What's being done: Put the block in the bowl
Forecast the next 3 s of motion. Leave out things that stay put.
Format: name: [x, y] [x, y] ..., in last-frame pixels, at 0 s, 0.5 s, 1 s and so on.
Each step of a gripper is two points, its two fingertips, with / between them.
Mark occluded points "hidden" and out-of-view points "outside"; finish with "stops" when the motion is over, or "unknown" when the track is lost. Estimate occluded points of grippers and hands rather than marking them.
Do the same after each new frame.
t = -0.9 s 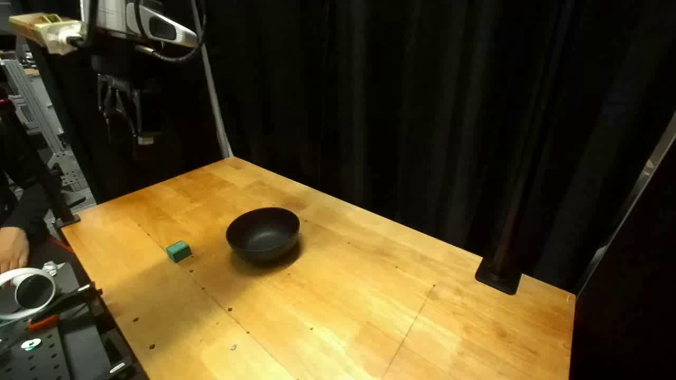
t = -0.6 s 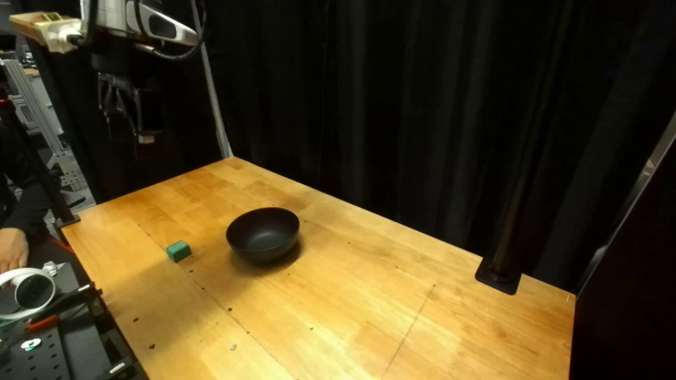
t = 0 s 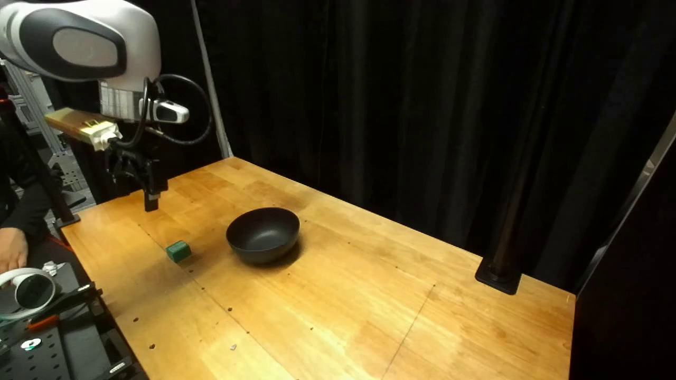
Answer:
green block: [179, 251] [179, 251] [179, 251] [181, 245] [198, 240] [236, 238] [259, 236]
black robot gripper: [122, 193]/[151, 209] [150, 225]/[175, 239] [162, 242]/[186, 254] [171, 242]/[186, 252] [187, 237]/[197, 244] [213, 223]/[224, 228] [228, 214]/[240, 218]

